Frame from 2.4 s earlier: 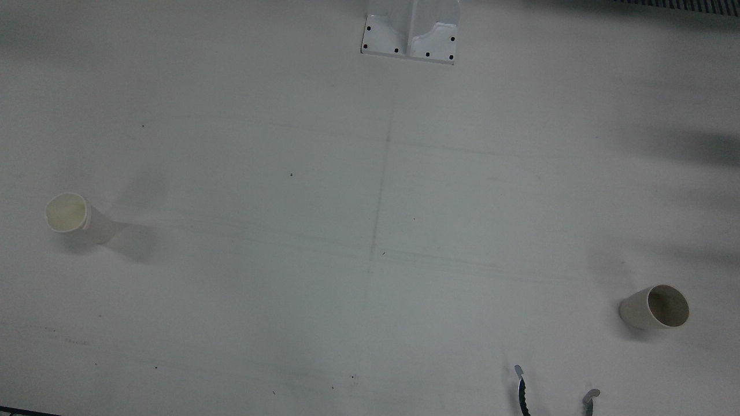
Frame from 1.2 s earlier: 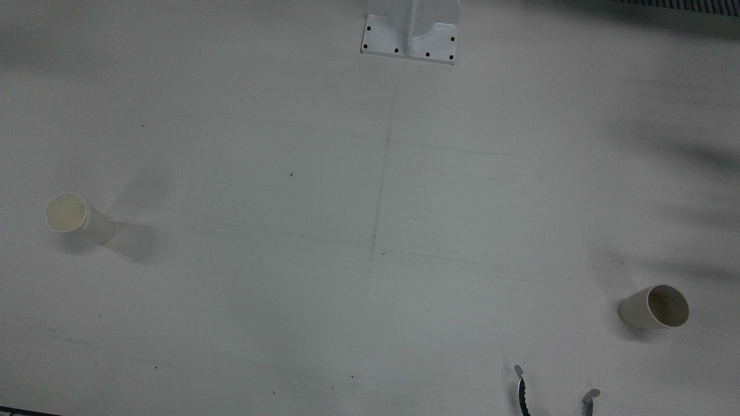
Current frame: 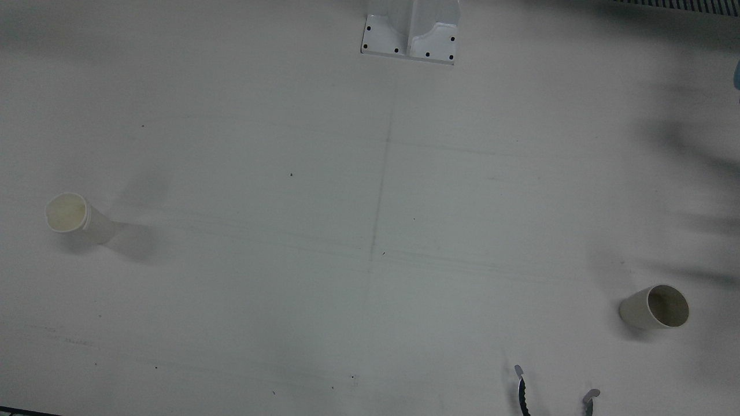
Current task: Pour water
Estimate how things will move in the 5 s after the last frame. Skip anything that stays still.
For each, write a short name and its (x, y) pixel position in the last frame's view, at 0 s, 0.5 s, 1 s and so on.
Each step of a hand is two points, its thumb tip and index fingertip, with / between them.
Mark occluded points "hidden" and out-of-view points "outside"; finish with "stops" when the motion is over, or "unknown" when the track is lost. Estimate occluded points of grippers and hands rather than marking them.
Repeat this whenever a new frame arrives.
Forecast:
right robot hand: outside outside (671, 250)/(735, 373) (671, 252)/(739, 376) (667, 254)/(733, 373) (661, 256)/(723, 369) (654, 259)/(710, 367) (645, 265)/(692, 367) (640, 266)/(672, 351) (635, 268)/(653, 336) (625, 272)/(641, 333)

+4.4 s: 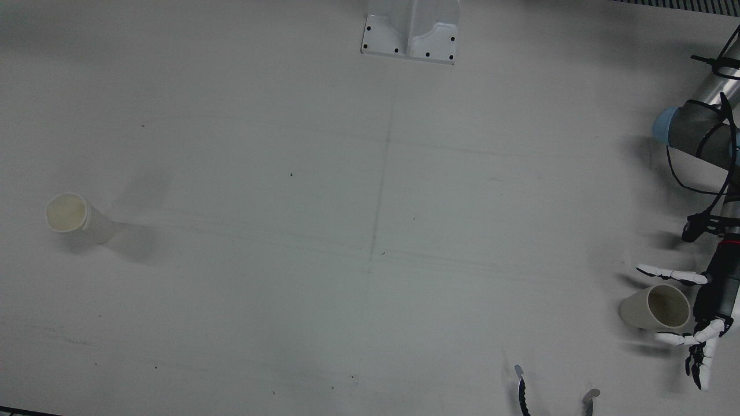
beige paper cup: (654, 307) (650, 306) (645, 305) (651, 303) (660, 300) (670, 297) (675, 295) (677, 295) (680, 294) (692, 294) (709, 294)
right robot hand: (637, 267)/(656, 336) (627, 271)/(644, 333) (617, 276)/(632, 330) (620, 280)/(633, 325) (628, 283)/(640, 320) (636, 287)/(646, 314) (643, 276)/(649, 311) (650, 259)/(651, 309) (657, 242)/(652, 307) (670, 238)/(666, 308) (685, 239)/(686, 310)

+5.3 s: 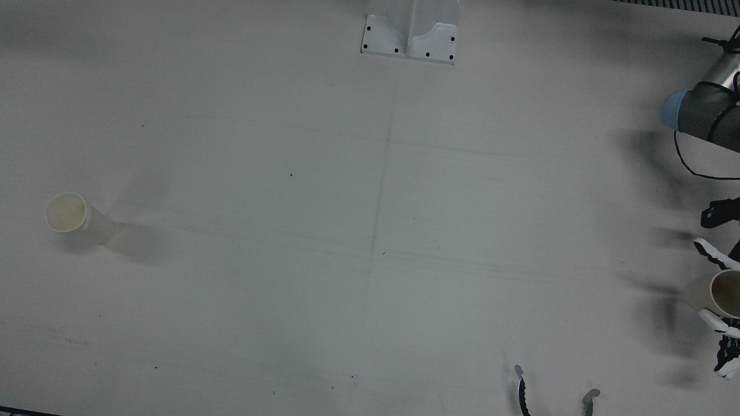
beige paper cup: (719, 295) (729, 295) (739, 296) (739, 292) (739, 288) (739, 285) hidden hidden hidden hidden hidden
left robot hand: outside outside outside outside outside outside outside (57, 174)/(0, 231) (51, 178)/(0, 231) (61, 183)/(0, 233) (80, 187)/(0, 236)
right robot hand: (695, 239)/(700, 311) (704, 252)/(719, 313) (714, 265)/(738, 314) (722, 265)/(739, 312) (730, 263)/(739, 309) (735, 262)/(739, 307) outside outside outside outside outside

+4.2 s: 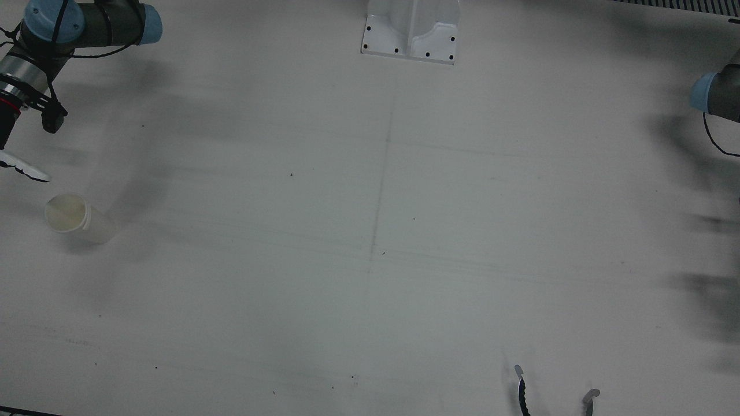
white paper cup stack: (80, 218) (80, 218) (80, 218) (80, 218) (80, 218) (80, 218) (80, 218) (81, 218) (83, 216) (89, 209) (90, 201)
left robot hand: (49, 180)/(0, 231) (67, 184)/(0, 234) (86, 189)/(0, 237) (105, 193)/(0, 240) (108, 197)/(1, 246) (111, 201)/(2, 253) (114, 206)/(3, 259) (119, 206)/(12, 259) (123, 207)/(26, 257) (125, 209)/(73, 239) (124, 209)/(103, 225)

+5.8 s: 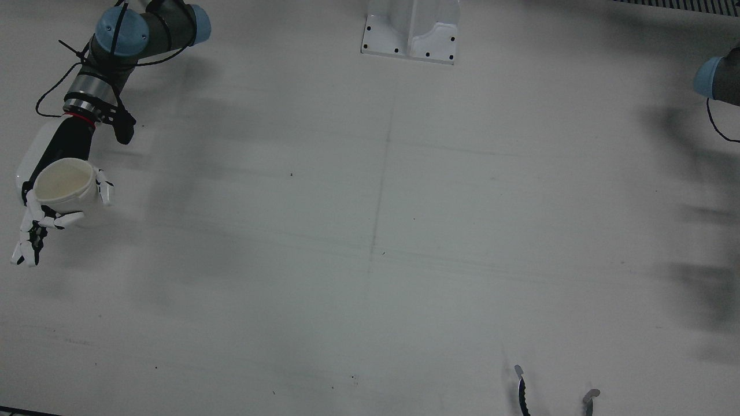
white paper cup stack: (69, 191) (34, 181) (22, 185) (32, 186) (68, 183) (115, 167) (165, 147) (215, 128) (218, 110) (212, 93) (202, 78)
beige paper cup: hidden (680, 256) (559, 234) (475, 214) (434, 196) (418, 185) (407, 175) (395, 166) (381, 154) (366, 143) (354, 133)
left robot hand: (106, 203)/(83, 215) (72, 197)/(47, 207) (56, 203)/(28, 212) (70, 205)/(37, 214) (118, 204)/(81, 211) (158, 191)/(124, 198) (195, 175)/(166, 183) (233, 160)/(209, 168) (233, 144)/(211, 150) (225, 127)/(206, 132) (214, 113)/(196, 117)
right robot hand: outside (647, 234)/(653, 271) (531, 207)/(531, 245) (450, 187)/(446, 224) (411, 176)/(405, 207) (399, 164)/(387, 197) (392, 151)/(375, 187) (385, 139)/(363, 177) (376, 127)/(349, 165) (366, 116)/(335, 152) (357, 106)/(323, 141)

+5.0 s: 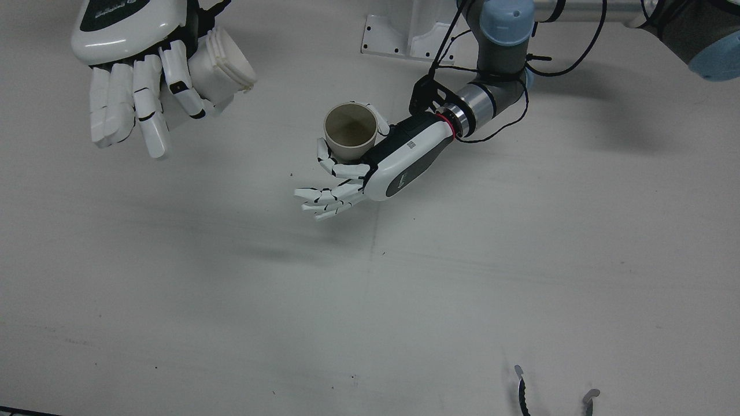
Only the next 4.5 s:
white paper cup stack: (206, 76) (136, 107) (66, 138) (21, 152) (12, 149) (15, 152) (17, 156) stops
beige paper cup: (351, 132) (387, 152) (423, 173) (509, 212) (626, 262) (672, 279) (718, 297) (739, 304) stops
left robot hand: (217, 112)/(200, 116) (157, 136)/(135, 145) (96, 159)/(70, 175) (53, 164)/(25, 185) (39, 153)/(11, 178) (41, 155)/(12, 182) (43, 157)/(12, 185) stops
right robot hand: (356, 105)/(321, 140) (379, 128)/(356, 162) (402, 151)/(390, 184) (477, 193)/(476, 226) (590, 242)/(596, 277) (639, 253)/(650, 293) (689, 265)/(704, 310) (713, 265)/(729, 316) (715, 255)/(727, 314) (716, 247)/(726, 312)

